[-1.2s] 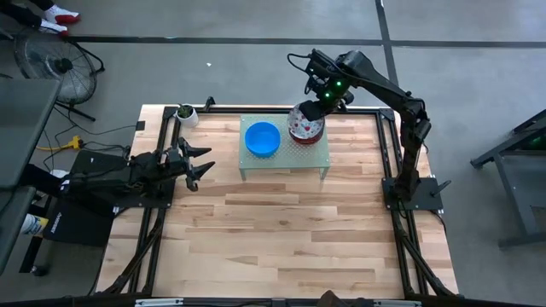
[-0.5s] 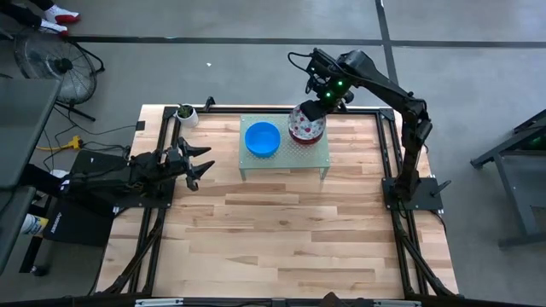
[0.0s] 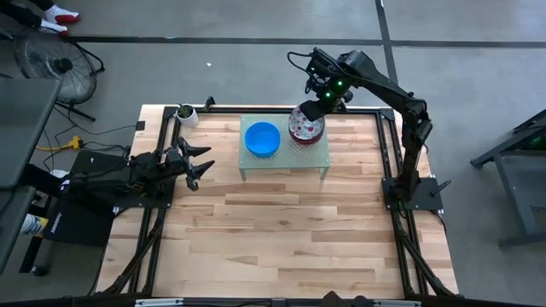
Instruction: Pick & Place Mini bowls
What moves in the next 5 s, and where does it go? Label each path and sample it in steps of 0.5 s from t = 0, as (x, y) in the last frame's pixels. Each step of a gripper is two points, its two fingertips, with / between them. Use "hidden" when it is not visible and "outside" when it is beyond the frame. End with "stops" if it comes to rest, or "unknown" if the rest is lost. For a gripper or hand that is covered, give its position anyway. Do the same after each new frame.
robot's right gripper: (314, 119)/(319, 117) (315, 113)/(321, 110) (320, 108)/(325, 105) (325, 97)/(325, 97) (318, 101)/(318, 101) (324, 118)/(324, 118) (320, 111)/(320, 111) (309, 107)/(309, 107) (310, 108)/(310, 108) (316, 125)/(316, 125) (326, 160)/(326, 160)

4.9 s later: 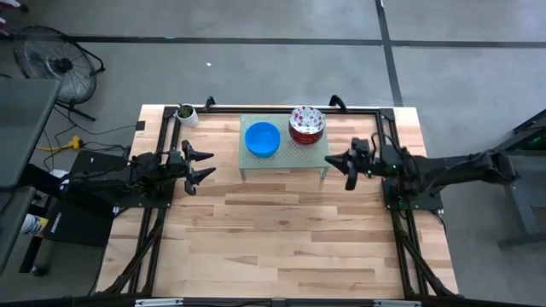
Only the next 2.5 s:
robot's right gripper: (323, 155)/(323, 155) (338, 165)/(338, 165) (342, 172)/(342, 172) stops

